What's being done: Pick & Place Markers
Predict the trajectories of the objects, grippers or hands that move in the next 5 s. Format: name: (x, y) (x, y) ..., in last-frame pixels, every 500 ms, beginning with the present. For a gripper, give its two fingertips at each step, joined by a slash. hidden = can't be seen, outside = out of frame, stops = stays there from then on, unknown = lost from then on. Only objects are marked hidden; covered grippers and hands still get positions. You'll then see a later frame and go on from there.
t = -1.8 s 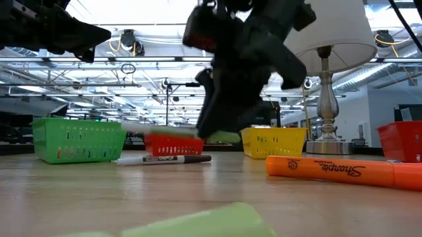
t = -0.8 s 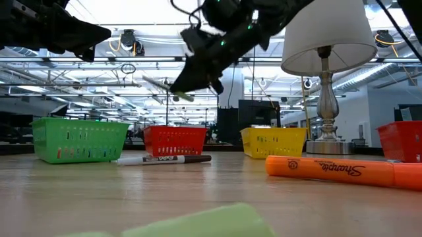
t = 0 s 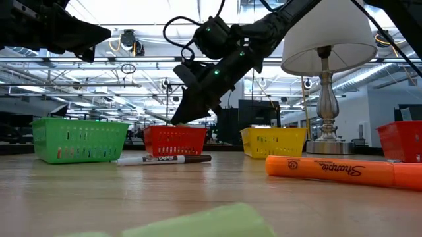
dark-capped marker: (394, 163) (394, 163) (394, 163) (394, 163) (394, 163) (394, 163) (394, 163) (391, 161) (376, 152) (361, 143) (351, 138)
robot's left gripper: (111, 30)/(110, 30) (111, 30)/(110, 30) (110, 30)/(110, 30) (110, 31)/(110, 31) (110, 32)/(110, 31) (110, 35)/(110, 35) (110, 38)/(109, 38) stops
robot's right gripper: (173, 119)/(175, 120) (176, 121)/(178, 123) (187, 60)/(189, 63) outside (347, 15)/(345, 17) outside outside/(404, 121) (417, 133)/(379, 132) outside/(404, 168) (420, 170)/(413, 169) (343, 96)/(339, 96)

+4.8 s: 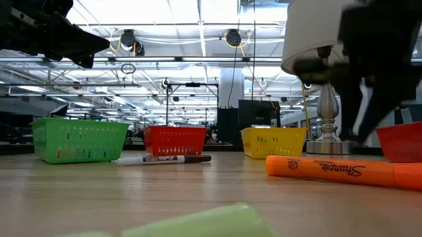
robot's left gripper: (110, 41)/(109, 40) (109, 42)/(109, 42) (109, 41)/(109, 41) (110, 41)/(109, 41) (110, 41)/(109, 41) (110, 41)/(109, 40) (109, 42)/(109, 41) (110, 41)/(109, 41) (116, 48)/(116, 47) (118, 58)/(118, 57) (147, 42)/(147, 42)
robot's right gripper: (361, 133)/(357, 132) (402, 62)/(398, 63) outside outside outside (397, 36)/(378, 41) outside outside outside outside outside

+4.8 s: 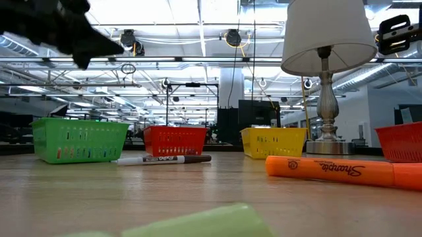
orange Sharpie highlighter: (353, 172) (353, 172) (353, 172) (353, 172) (353, 171) (340, 152) (258, 79) (112, 47) (77, 107) (80, 126) (82, 137)
robot's left gripper: (125, 50)/(125, 49) (202, 53)/(202, 52) (300, 90)/(301, 86) (304, 141)/(299, 143) (309, 159)/(305, 162) (308, 162)/(305, 163) (227, 52)/(221, 51) (102, 50)/(95, 50) (64, 105)/(55, 106) (65, 123)/(54, 124) (93, 65)/(71, 58)

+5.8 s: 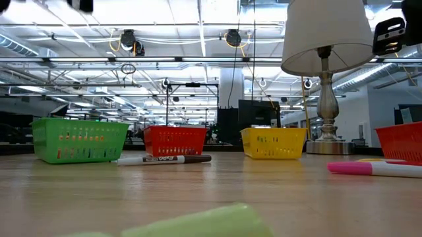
robot's left gripper: outside (106, 29)/(105, 29) (104, 38)/(104, 38) (106, 34)/(105, 33) stops
robot's right gripper: outside (393, 11)/(393, 11) (386, 16)/(386, 16) (346, 11)/(346, 11) (223, 47)/(223, 47) (169, 109)/(168, 112) (171, 134)/(168, 132) (184, 154)/(182, 149) (190, 162)/(189, 159) (191, 162)/(190, 161) (181, 155)/(180, 154)

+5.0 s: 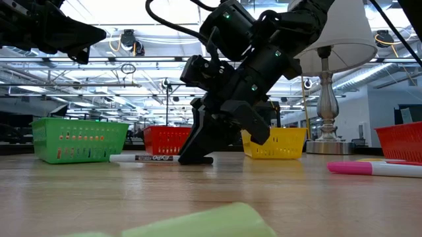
brown-capped Expo marker: (161, 159) (165, 123) (164, 76) (170, 102) (171, 118) hidden hidden hidden hidden hidden hidden
robot's right gripper: (181, 155)/(180, 154) (175, 123)/(174, 122) (172, 58)/(173, 59) (177, 100)/(178, 101) (177, 117)/(179, 118) (179, 120)/(181, 121) (180, 121)/(184, 122) outside (332, 8)/(332, 8) (390, 85)/(375, 86) (406, 142)/(381, 141)

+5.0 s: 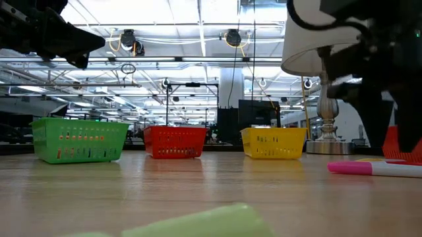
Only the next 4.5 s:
yellow-capped marker: (381, 163) (381, 163) (378, 163) (355, 151) hidden hidden hidden hidden hidden hidden
robot's right gripper: (406, 142)/(381, 141) (406, 169)/(385, 166) (385, 166)/(382, 166) (359, 146)/(356, 146) (392, 89)/(389, 89) outside outside outside (329, 19)/(321, 24) (308, 56)/(301, 59)

